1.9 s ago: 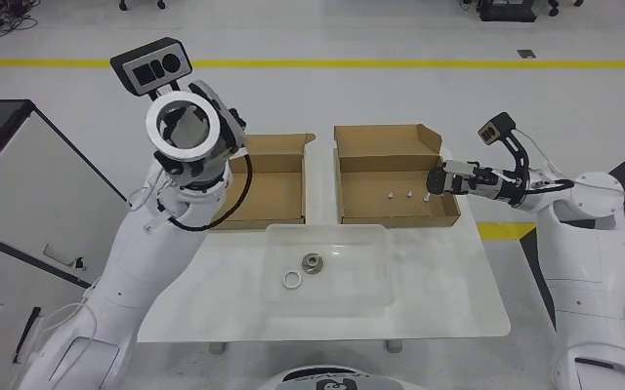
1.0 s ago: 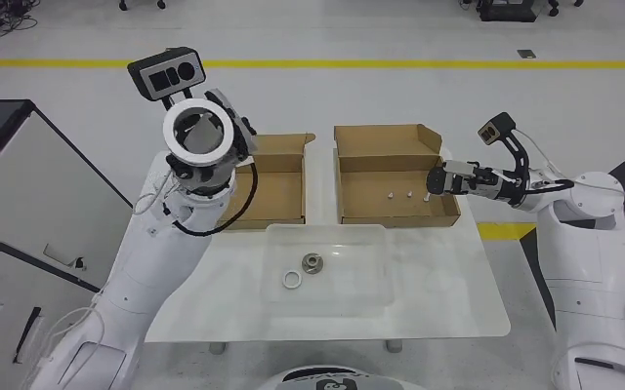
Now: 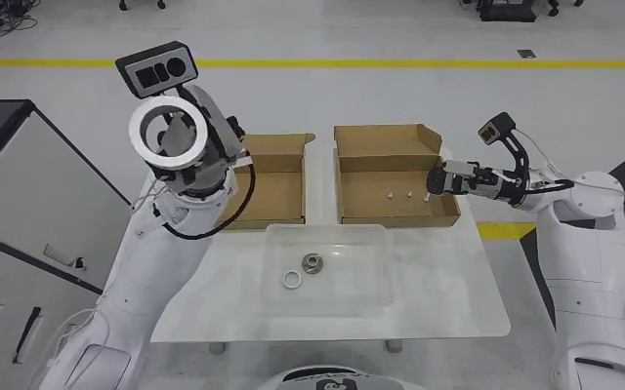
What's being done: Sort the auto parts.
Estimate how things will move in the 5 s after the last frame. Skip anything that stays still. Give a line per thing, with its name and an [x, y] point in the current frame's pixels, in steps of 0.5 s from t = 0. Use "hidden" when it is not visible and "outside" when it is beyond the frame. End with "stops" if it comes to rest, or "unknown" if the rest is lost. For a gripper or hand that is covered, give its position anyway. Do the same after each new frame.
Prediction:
white plastic ring: [168, 133] [244, 147] [220, 151] [198, 151] [236, 136] [292, 121] [309, 142] [304, 160] [298, 173] [291, 183] [284, 193]
robot's left gripper: [198, 124] [276, 140] [219, 140] [232, 143] [233, 137] [302, 116] [296, 148] [294, 166] [291, 173] [281, 183] [275, 191]

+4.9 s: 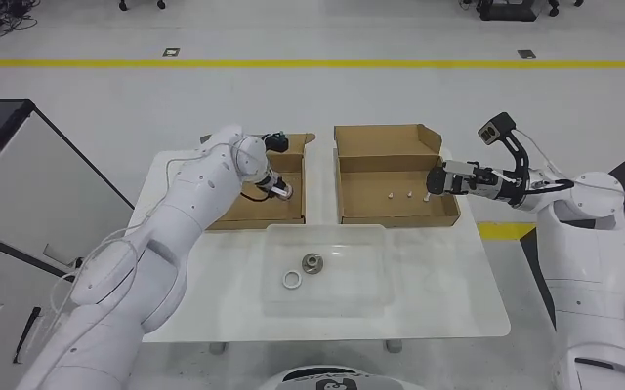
robot's left gripper: [277, 189] [274, 196] [273, 197] [276, 191] [286, 159] [311, 149] [308, 216] [311, 232] [326, 261] [311, 264] [309, 260]

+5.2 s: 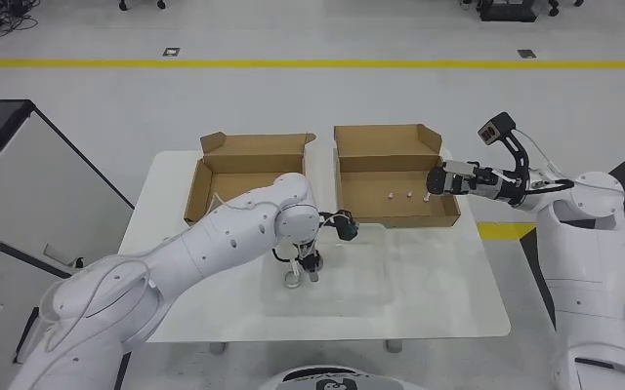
metal flange hub: [312, 263] [312, 263] [312, 263] [313, 263] [314, 263] [314, 264] [315, 265] [315, 265] [315, 265] [319, 263] [325, 258]
robot's left gripper: [309, 256] [311, 258] [312, 259] [314, 256] [312, 257] [312, 260] [316, 264] [313, 263] [314, 263] [316, 259] [324, 254]

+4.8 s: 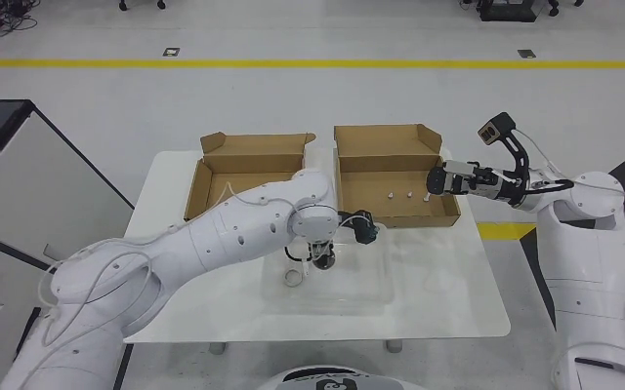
metal flange hub: [324, 259] [327, 255] [336, 253] [338, 228] [339, 210] [332, 176] [270, 153] [170, 99] [231, 104] [209, 96] [217, 101]
robot's left gripper: [322, 255] [324, 252] [332, 248] [331, 225] [327, 206] [316, 174] [260, 155] [177, 111] [227, 113] [210, 107] [236, 117]

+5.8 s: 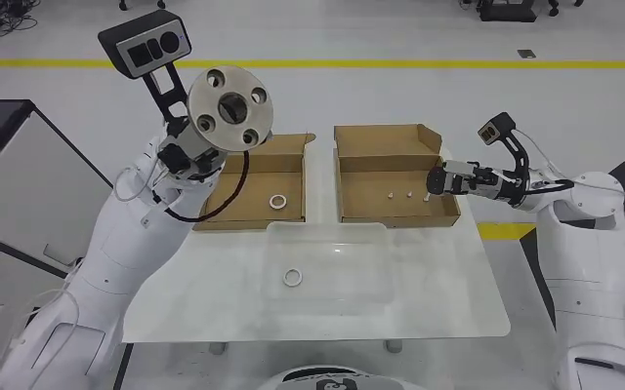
metal flange hub: [229, 109] [278, 112] [317, 136] [314, 158] [295, 162] [284, 173] [275, 184] [267, 190] [259, 195] [256, 200] [257, 204]
robot's left gripper: [226, 118] [271, 112] [314, 140] [305, 159] [283, 160] [282, 168] [270, 185] [257, 194] stops

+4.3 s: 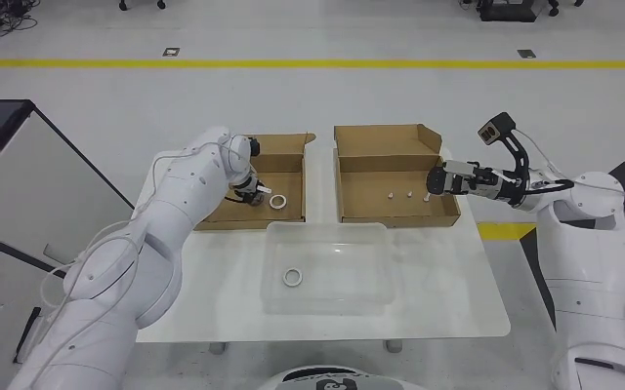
robot's left gripper: [251, 194] [254, 197] [258, 180] [275, 186] [280, 231] [289, 243] [301, 258] [299, 267] stops

